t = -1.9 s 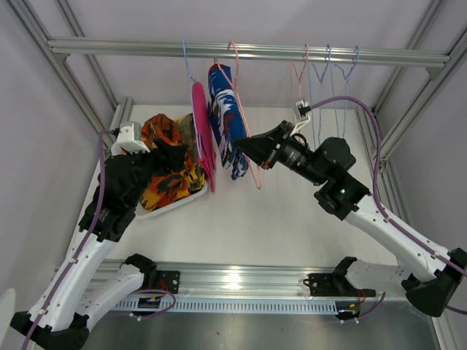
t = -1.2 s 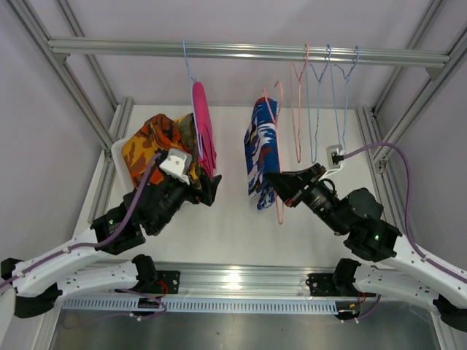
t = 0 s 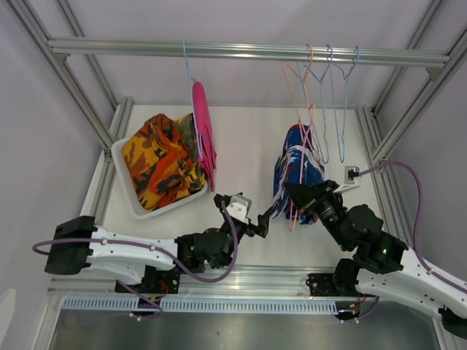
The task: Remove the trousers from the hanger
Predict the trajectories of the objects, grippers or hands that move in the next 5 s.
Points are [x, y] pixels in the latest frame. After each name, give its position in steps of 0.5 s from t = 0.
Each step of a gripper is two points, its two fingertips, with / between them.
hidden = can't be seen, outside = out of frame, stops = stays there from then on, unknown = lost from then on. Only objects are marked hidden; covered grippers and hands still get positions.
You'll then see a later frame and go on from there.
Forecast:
blue patterned trousers: [298, 174] [305, 184] [305, 185] [306, 185] [306, 186] [305, 185] [299, 184] [288, 183] [269, 184] [266, 187] [253, 169]
pink wire hanger: [302, 169] [306, 173] [308, 174] [309, 175] [304, 175] [299, 175] [298, 175] [299, 175] [295, 174] [290, 171] [284, 175]
left gripper: [219, 195]/[271, 211] [233, 203]/[282, 219] [246, 209]/[292, 229] [247, 191]/[290, 213] [251, 189]/[292, 212] [256, 179]/[291, 202] [258, 178]/[288, 198] [262, 178]/[279, 191] [257, 177]/[267, 183] [250, 172]/[258, 176] [228, 159]/[235, 166]
right gripper: [285, 184]/[287, 188] [287, 188]/[290, 192] [290, 188]/[292, 192] [290, 190]/[292, 194] [287, 190]/[289, 195] [282, 190]/[284, 195] [280, 192]/[282, 197] [281, 194]/[284, 199] [287, 198]/[289, 202] [284, 198]/[286, 202] [279, 202]/[281, 206]

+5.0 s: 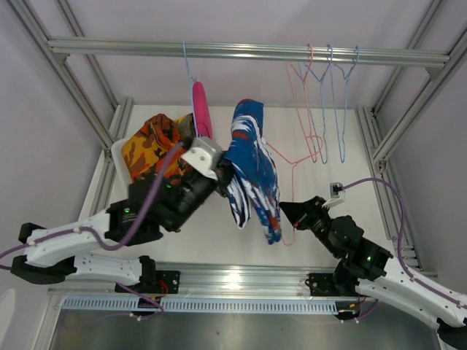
blue patterned trousers: [252, 168] [147, 153] [114, 152] [126, 165] [126, 175] [130, 180] [145, 179] [154, 178] [161, 174] [164, 167] [164, 163]
pink wire hanger: [284, 175] [280, 185] [282, 188] [280, 190] [280, 192] [279, 193] [277, 193] [279, 191] [281, 189] stops
left gripper: [226, 158]/[233, 165] [121, 150]/[129, 160] [79, 152]/[87, 165] [105, 161]/[110, 172] [111, 169]/[115, 178] [118, 175]/[122, 182] [136, 167]/[140, 174] [151, 153]/[156, 159] [164, 138]/[171, 144] [166, 125]/[181, 134] [160, 114]/[186, 130]
right gripper: [279, 203]/[281, 206] [280, 207]/[282, 211] [282, 209]/[283, 213] [281, 211]/[283, 215] [281, 213]/[282, 216] [280, 213]/[282, 217] [279, 214]/[281, 217] [281, 212]/[282, 215] [283, 209]/[284, 212] stops

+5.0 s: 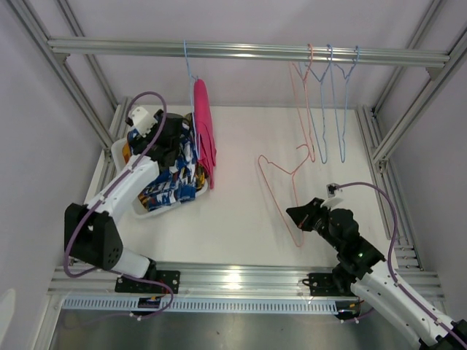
pink wire hanger: [284, 189] [282, 190] [283, 181] [266, 165] [281, 133] [289, 109] [289, 101] [289, 100] [286, 94] [286, 101] [287, 102]
left gripper: [159, 113]/[186, 130] [138, 108]/[169, 132] [139, 115]/[170, 128] [149, 138]/[178, 145] [143, 139]/[172, 145] [140, 138]/[170, 144] [139, 137]/[169, 143] [139, 136]/[169, 142] stops
right gripper: [286, 209]/[287, 212] [285, 210]/[286, 214] [285, 201]/[287, 205] [271, 189]/[274, 193] [282, 159]/[285, 162] [288, 135]/[291, 138] [288, 125]/[291, 128] [288, 122]/[290, 125] [281, 150]/[296, 161] [282, 192]/[300, 207] [239, 197]/[263, 210]

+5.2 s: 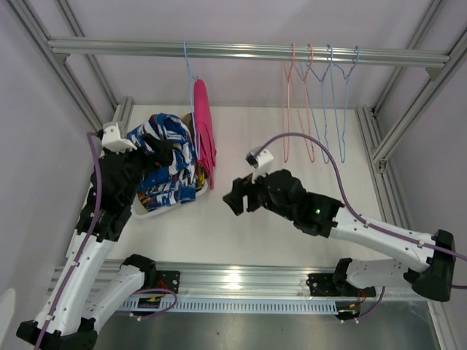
pink trousers: [204, 134] [204, 134] [204, 134] [204, 134] [204, 133] [204, 132] [203, 131] [204, 125] [211, 123] [226, 139] [244, 157]
blue wire hanger: [193, 103] [193, 103] [193, 103] [193, 103] [193, 103] [192, 102] [191, 102] [195, 94] [208, 93] [229, 114] [246, 137]
left gripper: [144, 135]/[173, 142] [144, 135]/[174, 142] [144, 135]/[174, 142] [144, 135]/[174, 142] [145, 135]/[175, 142] [146, 135]/[176, 142] [146, 135]/[176, 142] [148, 134]/[178, 142] [149, 134]/[180, 142] [155, 136]/[187, 145] [172, 146]/[204, 155]
right gripper: [223, 198]/[249, 209] [210, 142]/[239, 155] [193, 133]/[217, 143] [182, 126]/[197, 132] [181, 121]/[186, 125] [180, 120]/[183, 123] [180, 119]/[183, 122] [183, 112]/[186, 116] [196, 113]/[199, 117] [218, 134]/[220, 138] [234, 156]/[236, 160]

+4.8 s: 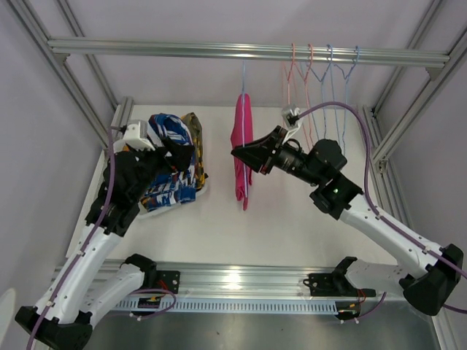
pink trousers: [242, 149] [243, 164] [243, 174] [243, 179] [240, 182] [238, 185] [237, 187] [237, 187] [235, 187] [235, 187] [244, 200]
blue wire hanger: [244, 130] [248, 142] [250, 150] [250, 160] [248, 162] [247, 164] [248, 165] [249, 167] [248, 171] [246, 172] [243, 176]
left gripper: [163, 139]/[195, 147] [189, 163]/[224, 174] [205, 180]/[244, 195] [196, 174]/[242, 196] [201, 179]/[247, 199] [212, 180]/[256, 194] [211, 179]/[251, 188] [218, 179]/[240, 184] [223, 177]/[233, 180] [223, 174]/[231, 176] [223, 166]/[231, 172]
right gripper: [231, 151]/[233, 155] [241, 158]/[244, 162] [250, 162]/[252, 166] [250, 171]/[252, 174] [248, 174]/[250, 177] [246, 175]/[248, 179] [248, 176]/[250, 180] [252, 179]/[254, 183] [251, 185]/[253, 188] [250, 186]/[252, 190] [245, 189]/[247, 192]

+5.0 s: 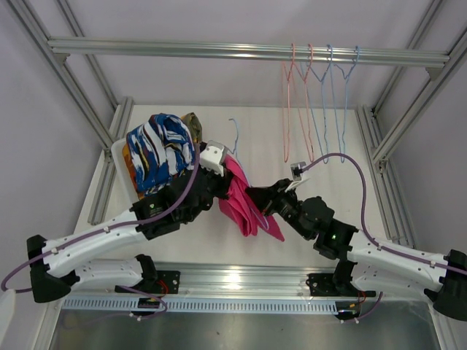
pink trousers: [244, 200] [214, 179] [164, 168] [139, 167] [139, 172] [140, 177] [153, 177] [160, 172] [164, 171] stops
blue wire hanger: [243, 176] [243, 177] [246, 181] [250, 181] [254, 183] [255, 186] stops
left gripper: [223, 166]/[231, 172] [186, 158]/[194, 163] [134, 147]/[139, 154] [106, 151]/[111, 158] [107, 157]/[113, 165] [112, 161]/[118, 169] [136, 161]/[143, 169] [151, 149]/[159, 155] [152, 135]/[163, 140] [138, 129]/[163, 126] [117, 129]/[165, 114]
right gripper: [245, 189]/[247, 192] [248, 191]/[250, 195] [252, 195]/[254, 198] [256, 194]/[257, 198] [259, 196]/[261, 200] [260, 199]/[262, 202] [262, 200]/[263, 204] [265, 199]/[266, 202] [267, 199]/[269, 202] stops

